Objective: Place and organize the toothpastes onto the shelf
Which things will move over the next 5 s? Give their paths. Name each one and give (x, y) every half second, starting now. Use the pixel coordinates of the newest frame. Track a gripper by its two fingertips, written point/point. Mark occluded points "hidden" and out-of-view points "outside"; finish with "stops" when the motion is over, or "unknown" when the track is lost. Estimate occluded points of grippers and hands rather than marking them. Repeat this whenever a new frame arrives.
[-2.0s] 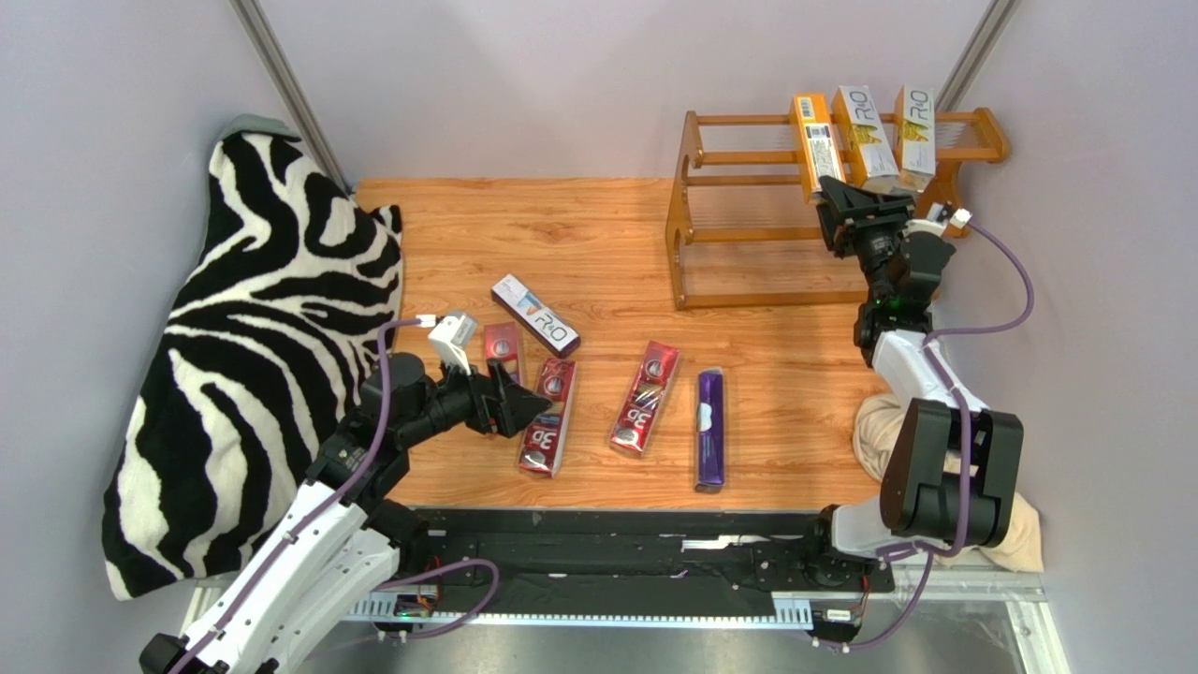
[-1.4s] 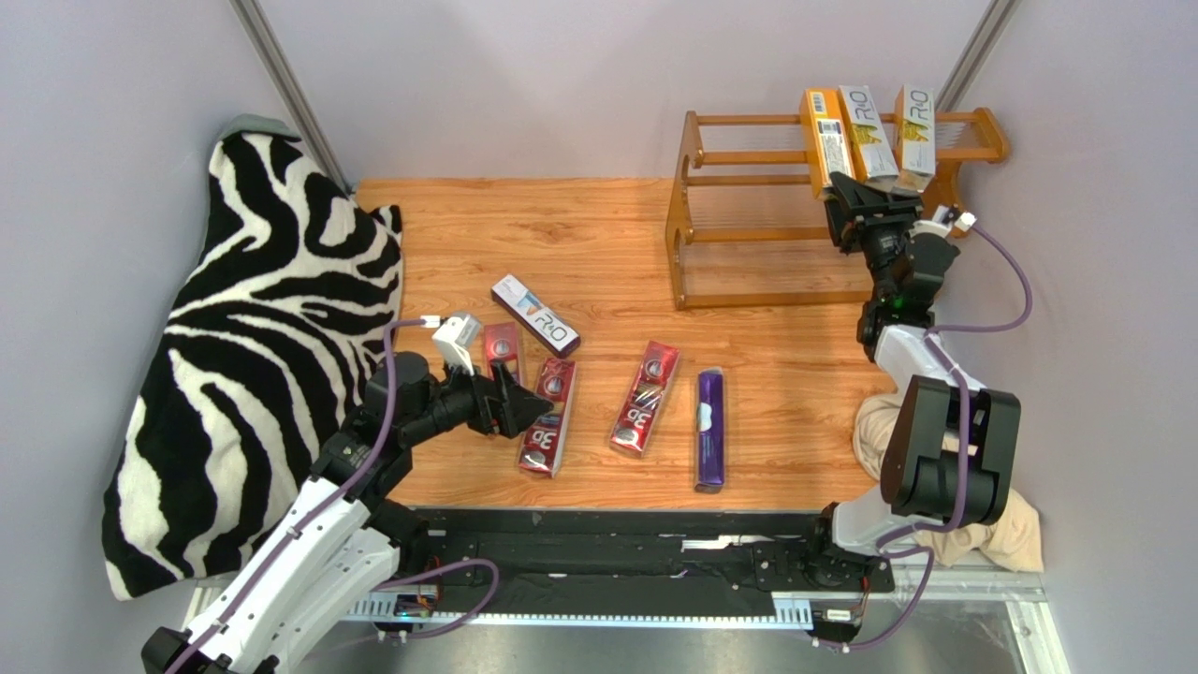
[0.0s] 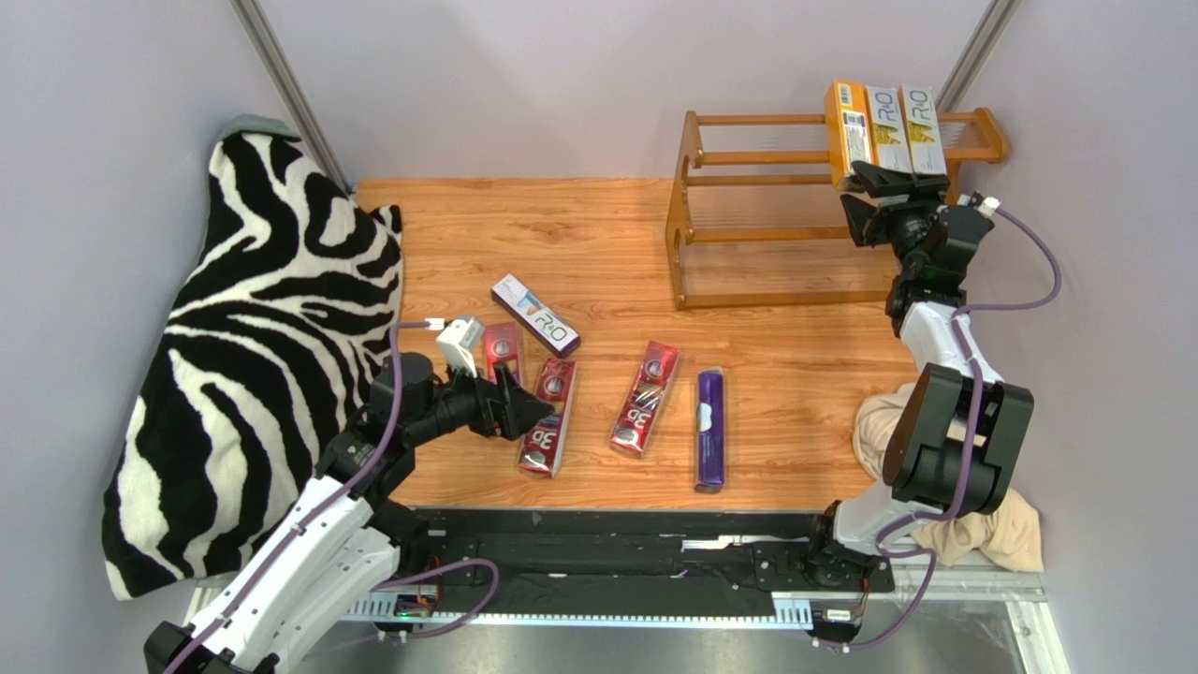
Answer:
robot's left gripper: (519, 397)/(552, 406) (522, 399)/(554, 408) (523, 399)/(555, 408) (524, 398)/(556, 407) (527, 400)/(559, 410) (556, 397)/(592, 412) (603, 409)/(642, 429) (687, 408)/(729, 430) (689, 423)/(731, 439) (701, 425)/(738, 439) (697, 425)/(718, 432)
robot's right gripper: (861, 163)/(850, 193) (864, 154)/(850, 193) (867, 148)/(853, 191) (850, 199)/(842, 242) (825, 291)/(845, 324) (796, 368)/(823, 403) (784, 392)/(814, 427) (778, 397)/(811, 432) (789, 387)/(823, 423) stops

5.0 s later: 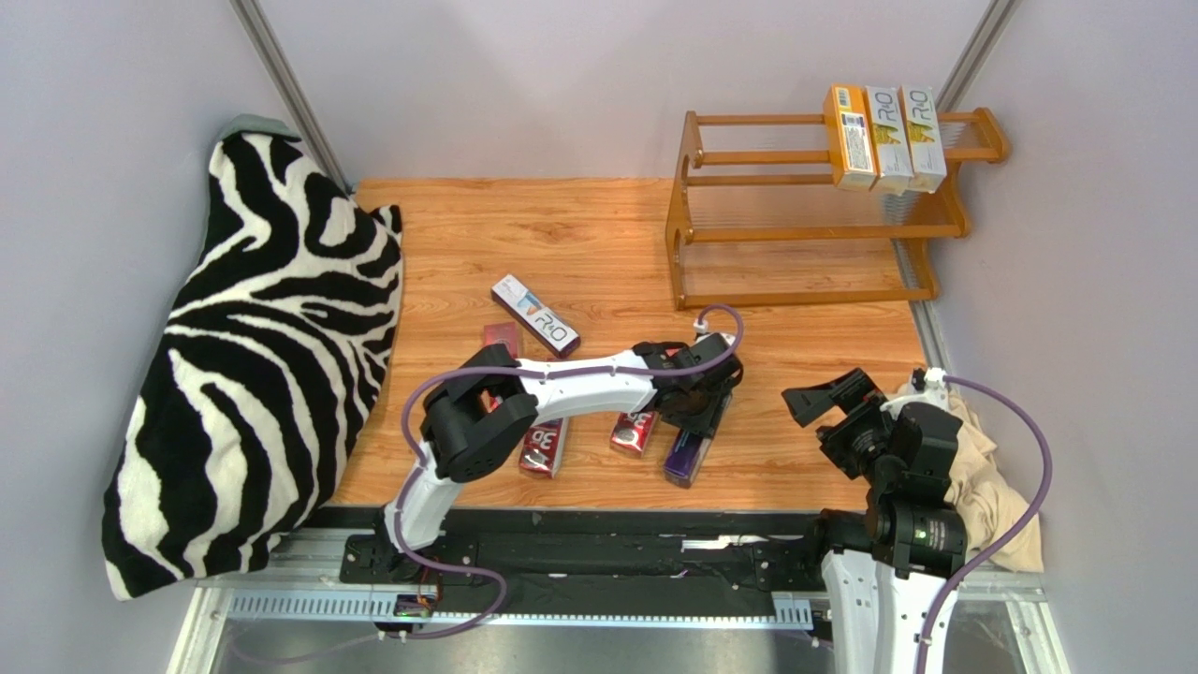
purple toothpaste box: (698, 427) (665, 356) (583, 334) (562, 350) (560, 356) (550, 371) (552, 399) (555, 407) (554, 394) (556, 368) (556, 357)
robot's left gripper: (692, 425)/(713, 433) (661, 358)/(680, 361) (567, 328)/(582, 328) (564, 355)/(576, 354) (563, 355)/(574, 355) (553, 360)/(575, 364) (545, 384)/(558, 402) (556, 392)/(562, 406) (559, 389)/(563, 396) (550, 354)/(553, 358) (554, 340)/(555, 344)
robot's right gripper: (787, 394)/(819, 429) (771, 357)/(802, 391) (633, 382)/(662, 387) (567, 415)/(576, 409) (546, 406)/(547, 404) (547, 420)/(555, 412) (579, 452)/(584, 438) (582, 461)/(586, 446) (589, 444)/(610, 410) (625, 413)/(640, 399) (613, 397)/(619, 387)

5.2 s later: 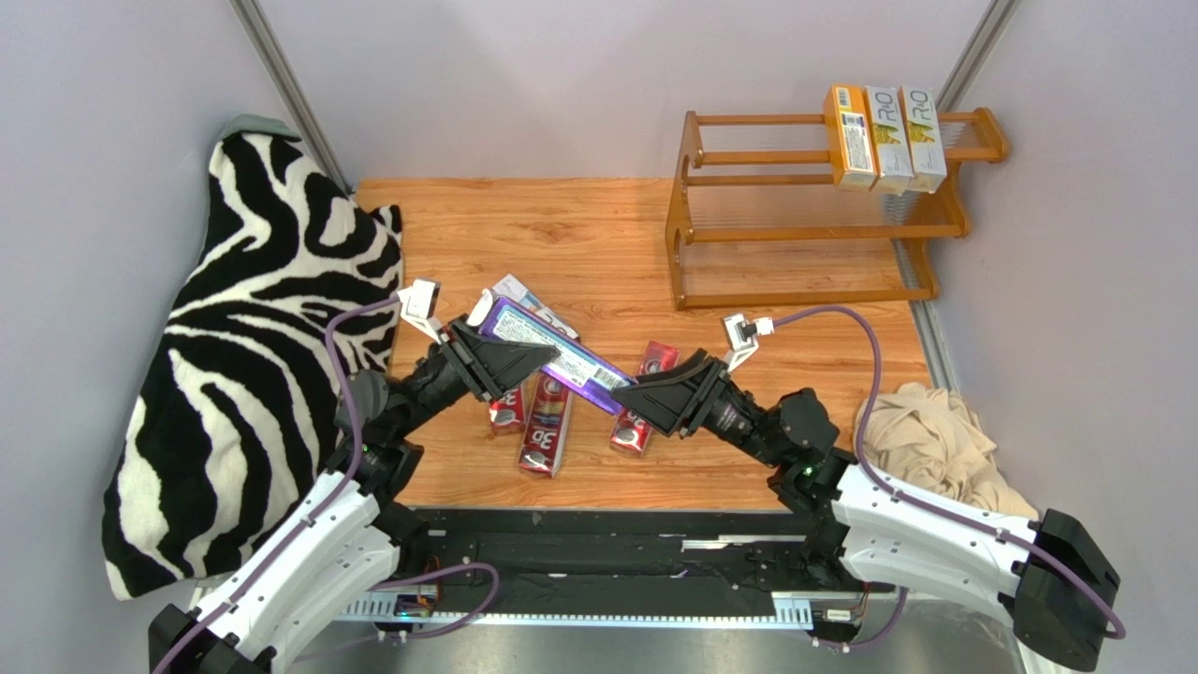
purple toothpaste box: (556, 356) (554, 356) (576, 356) (628, 354) (670, 338) (709, 304) (752, 272) (790, 246) (809, 231) (819, 221) (823, 210)
robot's left gripper: (554, 341)/(554, 345) (551, 342)/(551, 345) (551, 355)/(557, 358) (489, 381)/(521, 379) (486, 399)/(524, 395) (486, 403)/(524, 399) (487, 403)/(525, 401) (489, 405)/(527, 403) (493, 410)/(530, 409) stops
robot's right gripper: (613, 391)/(615, 383) (602, 390)/(602, 388) (620, 392)/(622, 391) (662, 397)/(666, 399) (690, 372)/(696, 381) (729, 333)/(731, 344) (772, 300)/(773, 311) (804, 277)/(802, 290) (823, 253)/(819, 266) (832, 241)/(827, 254) (832, 222)/(826, 241)

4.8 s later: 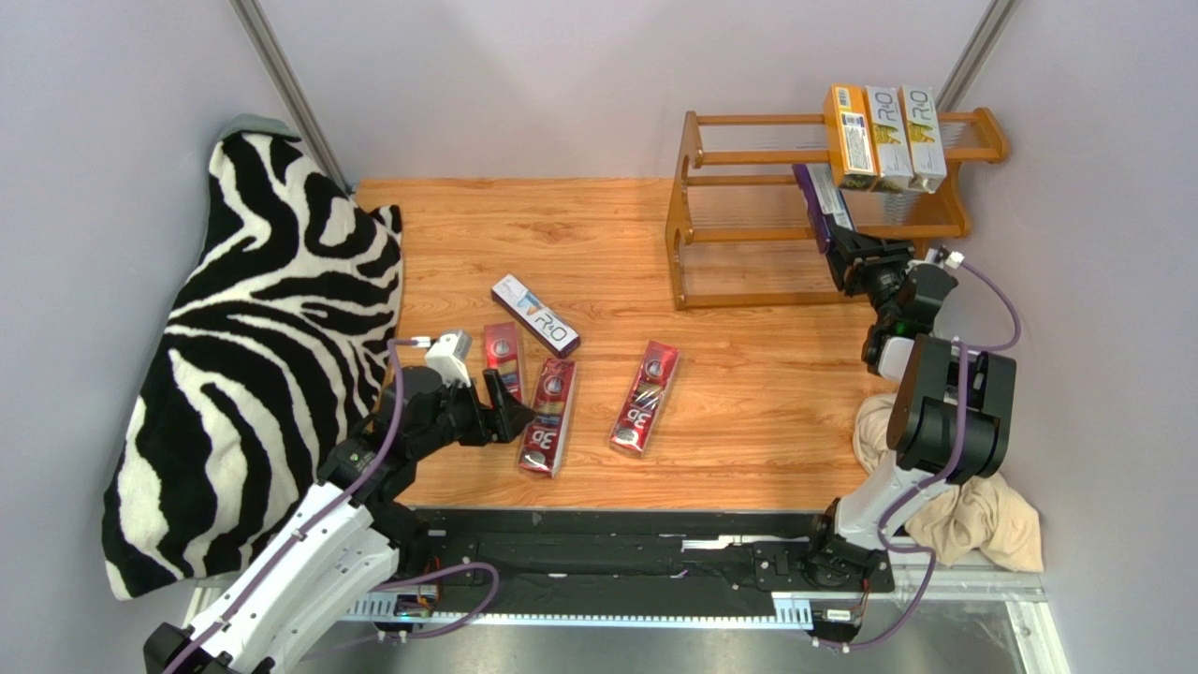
robot's left gripper: (498, 413)/(533, 412) (499, 414)/(533, 414) (501, 416)/(535, 415) (505, 416)/(539, 417) (511, 415)/(544, 418) (531, 408)/(566, 416) (610, 374)/(647, 392) (595, 353)/(636, 369) (535, 316)/(576, 306) (540, 323)/(579, 313) (526, 351)/(565, 340)
robot's right gripper: (836, 224)/(831, 238) (834, 218)/(827, 248) (820, 228)/(817, 264) (814, 257)/(817, 292) (803, 306)/(822, 337) (781, 379)/(807, 409) (772, 400)/(798, 431) (766, 407)/(793, 437) (761, 410)/(787, 438) stops

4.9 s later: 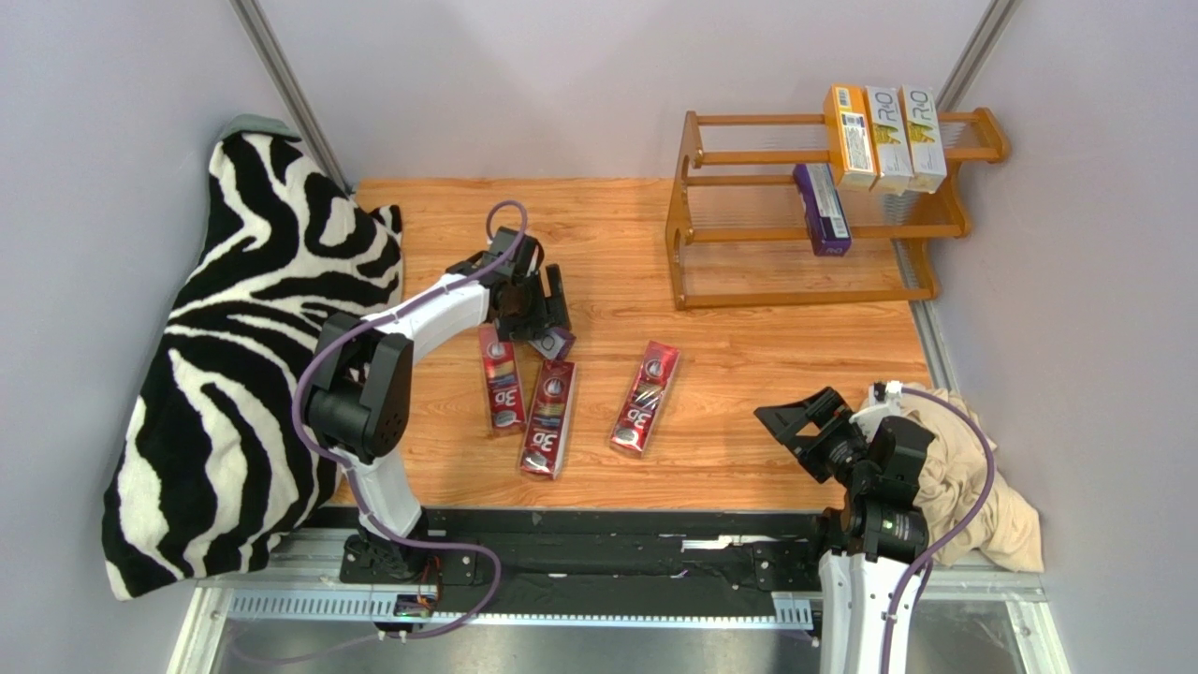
silver and purple toothpaste box: (532, 318) (533, 320) (535, 318) (529, 315) (525, 307) (519, 286) (529, 293) (535, 297) (530, 298) (579, 293) (559, 325)
robot's left gripper: (530, 337)/(569, 327) (519, 352)/(559, 342) (519, 328)/(552, 322) (518, 316)/(543, 312) (515, 327)/(541, 323) (508, 292)/(533, 284) (518, 302)/(538, 291) (527, 310)/(544, 300) (525, 311)/(541, 300) (487, 319)/(523, 318) (529, 354)/(553, 367)
robot's right gripper: (758, 411)/(783, 438) (756, 412)/(782, 438) (754, 414)/(779, 439) (751, 416)/(775, 440) (754, 374)/(776, 400) (649, 351)/(682, 354) (533, 399)/(579, 382) (520, 363)/(563, 347) (533, 354)/(554, 347) (583, 341)/(601, 338) (581, 373)/(592, 367)

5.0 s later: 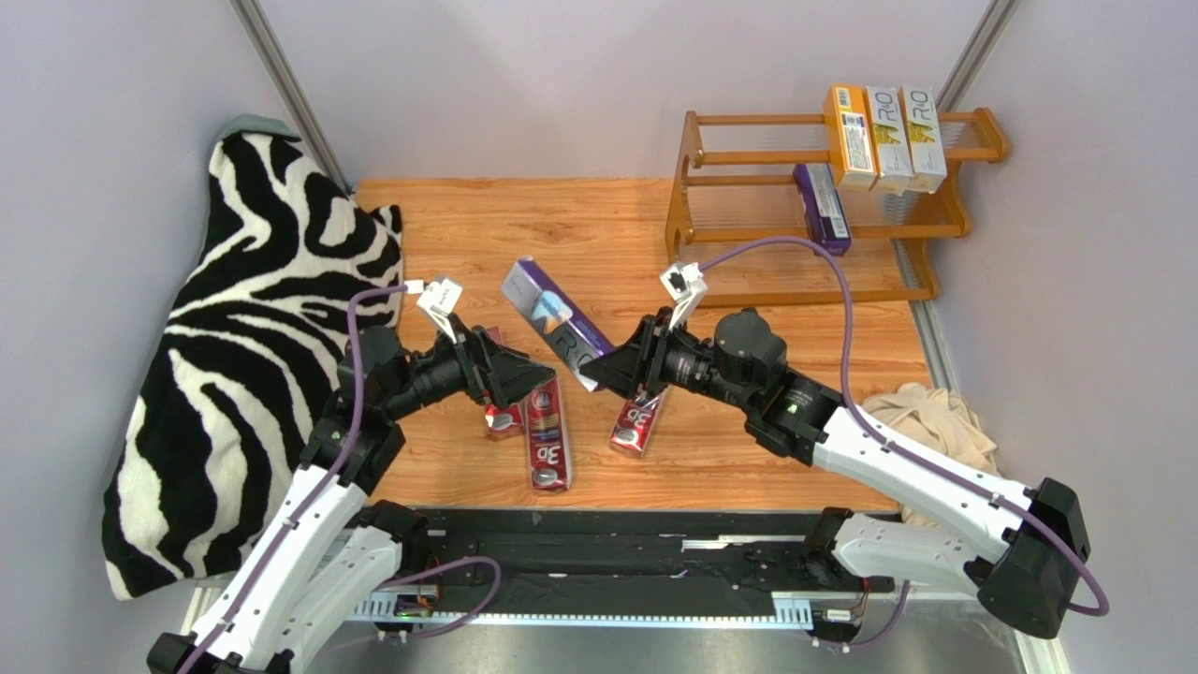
silver and purple toothpaste box: (560, 324) (538, 347) (532, 358) (527, 367) (528, 370) (520, 365) (520, 361) (517, 361) (522, 372) (616, 341) (701, 335)
robot's left gripper: (527, 355)/(552, 368) (542, 349)/(555, 365) (541, 357)/(545, 378) (536, 353)/(537, 373) (535, 360)/(533, 370) (520, 349)/(518, 357) (521, 349)/(519, 357) (519, 348)/(517, 356) (523, 353)/(528, 366) (514, 366)/(532, 383) (515, 370)/(536, 387)
robot's right gripper: (582, 368)/(594, 363) (571, 392)/(577, 385) (571, 401)/(574, 393) (570, 409)/(571, 402) (586, 414)/(589, 401) (596, 426)/(605, 411) (569, 401)/(581, 387) (563, 390)/(570, 383) (570, 395)/(577, 390) (650, 369)/(659, 371) (731, 364)/(740, 371)

